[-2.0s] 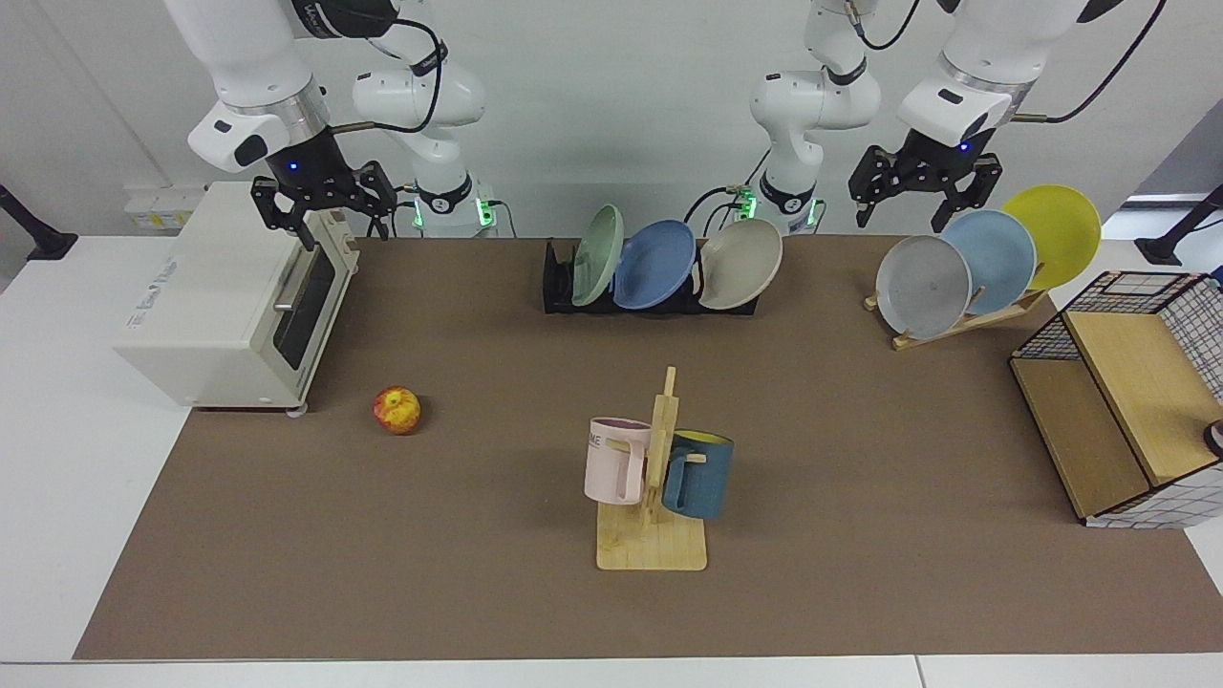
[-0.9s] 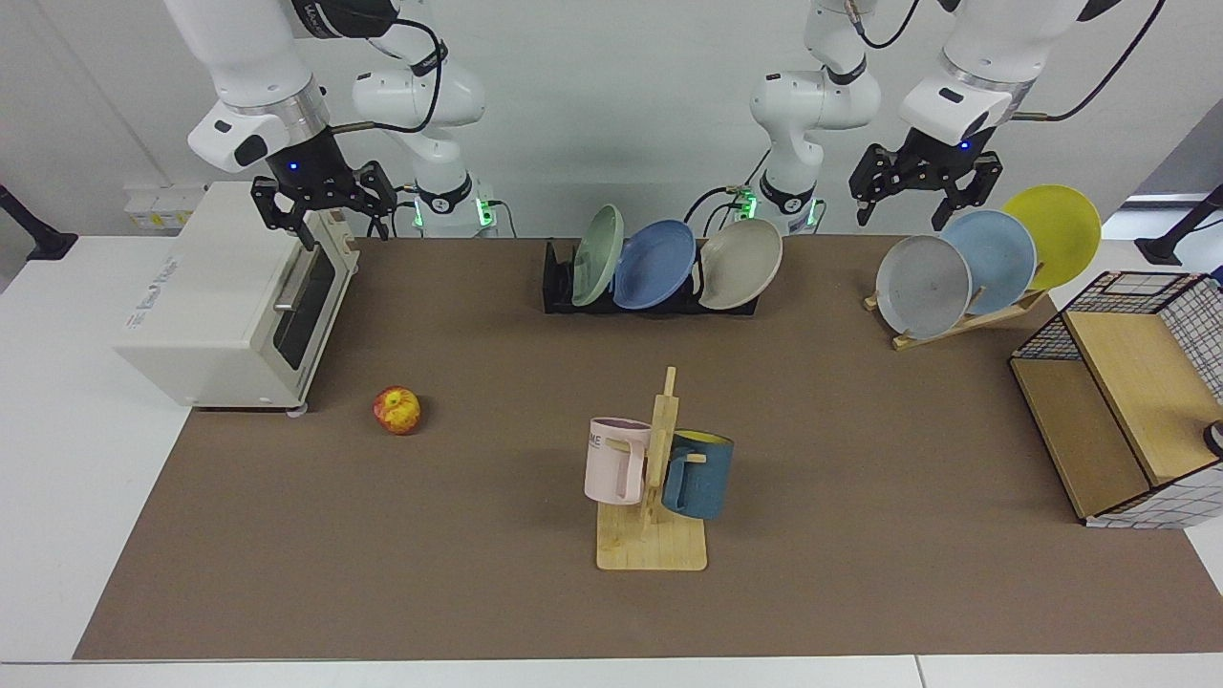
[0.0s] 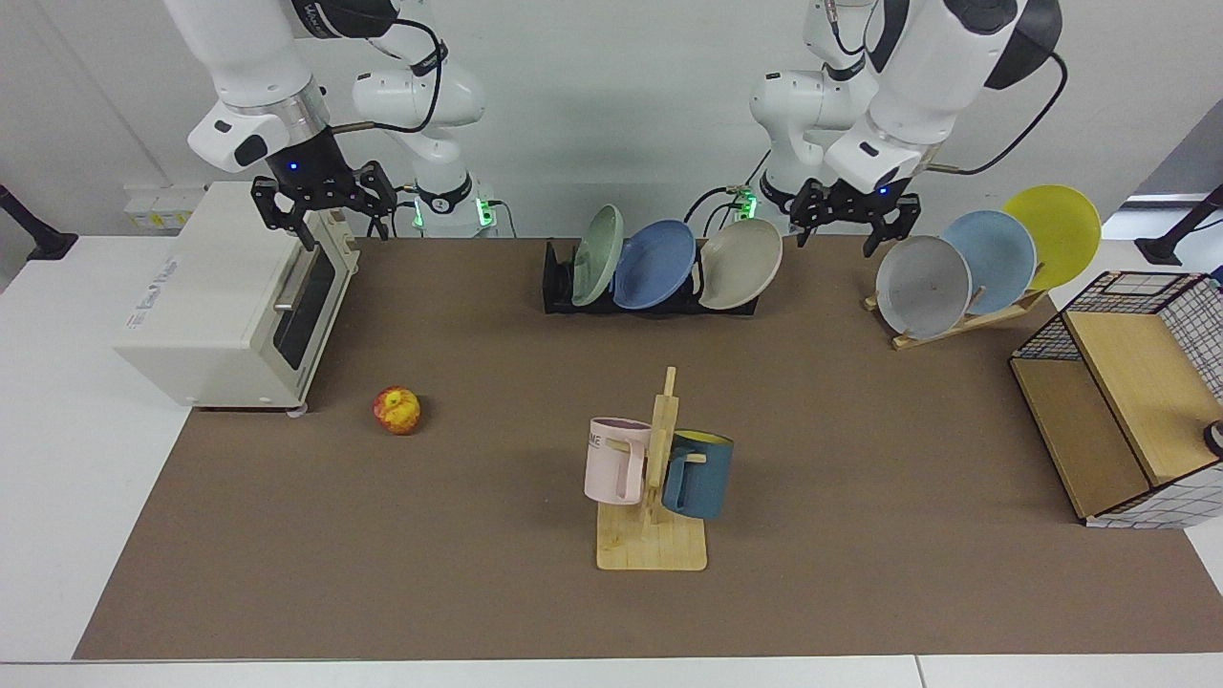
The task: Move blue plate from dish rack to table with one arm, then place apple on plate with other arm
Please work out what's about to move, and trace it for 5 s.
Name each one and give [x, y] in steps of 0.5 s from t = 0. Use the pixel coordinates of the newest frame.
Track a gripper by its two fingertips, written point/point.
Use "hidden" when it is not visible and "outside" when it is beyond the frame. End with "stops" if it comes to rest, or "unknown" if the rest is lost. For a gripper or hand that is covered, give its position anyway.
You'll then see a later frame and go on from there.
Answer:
blue plate: [654, 264] [654, 264] [654, 264] [653, 263] [655, 258] [677, 274] [696, 321] [693, 360] [676, 366] [660, 370] [640, 375]
robot's left gripper: [801, 243]/[862, 252] [723, 262]/[774, 276] [668, 260]/[712, 277] [669, 263]/[693, 272] [680, 252]/[685, 254] [714, 266]/[720, 268] [734, 310]/[740, 312] [734, 359]/[740, 361] [716, 365]/[720, 368] [701, 366]/[706, 368] [678, 372]/[684, 374]
robot's right gripper: [315, 246]/[383, 237] [315, 246]/[383, 237] [315, 246]/[383, 237] [315, 246]/[383, 237] [315, 246]/[383, 237] [315, 246]/[383, 237] [315, 246]/[383, 237] [315, 246]/[383, 237] [315, 246]/[383, 237] [301, 246]/[369, 238] [310, 300]/[377, 292]

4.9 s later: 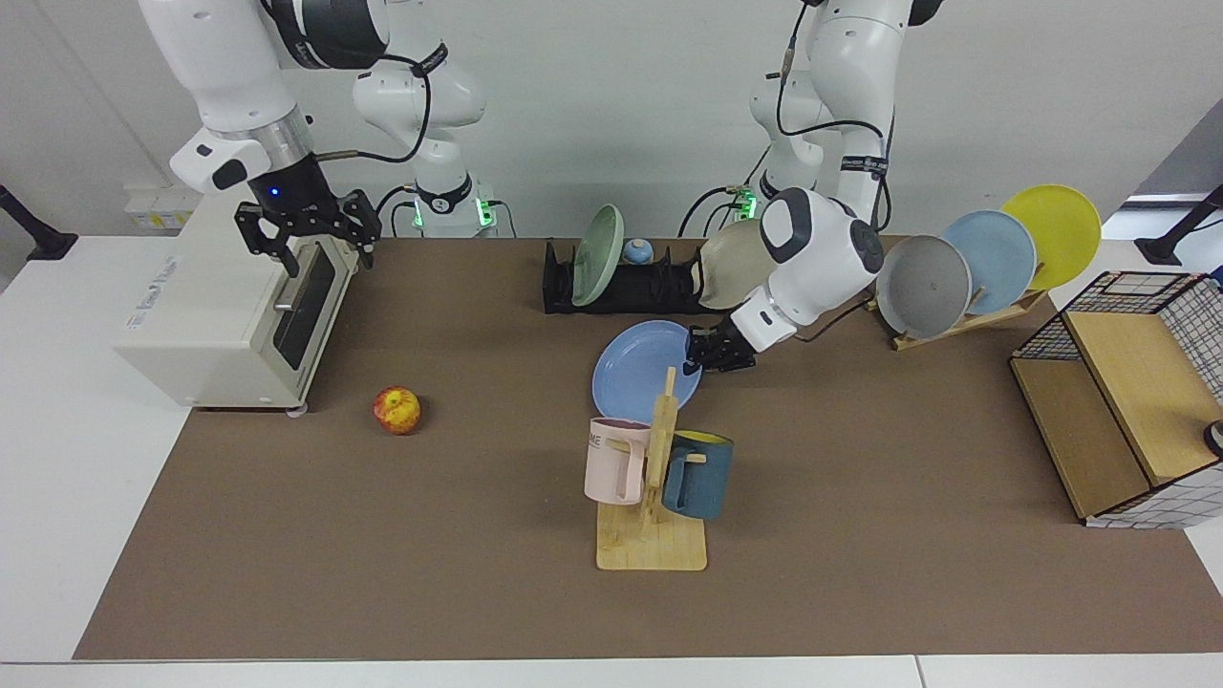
red-yellow apple: [396, 411] [396, 411] [396, 411] [396, 411] [394, 411] [406, 408] [466, 390] [567, 357] [613, 358] [624, 367] [624, 369]
robot's left gripper: [686, 369]/[691, 371] [664, 365]/[696, 377] [699, 356]/[751, 370] [759, 284]/[820, 295] [795, 234]/[859, 240] [821, 230]/[887, 236] [836, 232]/[902, 240] [837, 222]/[904, 230] stops
robot's right gripper: [299, 272]/[368, 264] [339, 370]/[401, 362] [376, 413]/[432, 400] [373, 418]/[427, 406] [369, 420]/[422, 408] [378, 421]/[419, 411] [452, 394]/[496, 389] [549, 360]/[591, 357] [601, 365]/[641, 362] [606, 373]/[645, 370] [604, 374]/[642, 373]

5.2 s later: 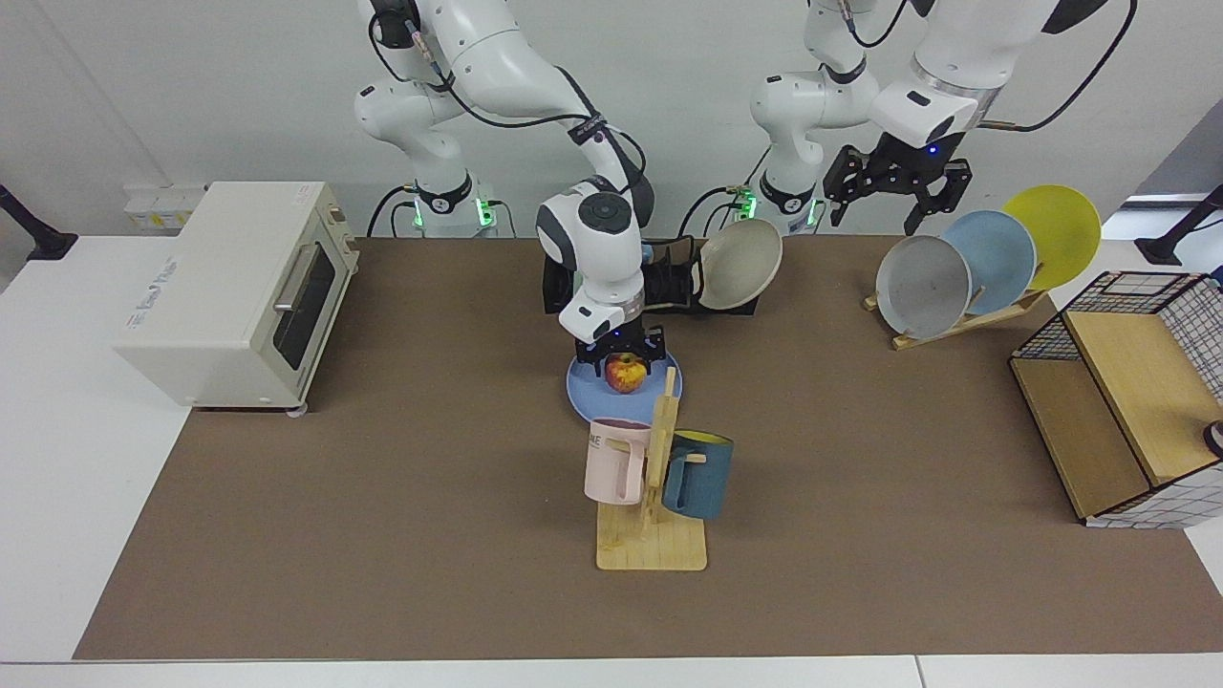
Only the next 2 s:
robot's right gripper: [601, 373]/[645, 372] [589, 374]/[641, 373] [464, 345]/[524, 344] [332, 298]/[397, 293] [301, 281]/[368, 276]

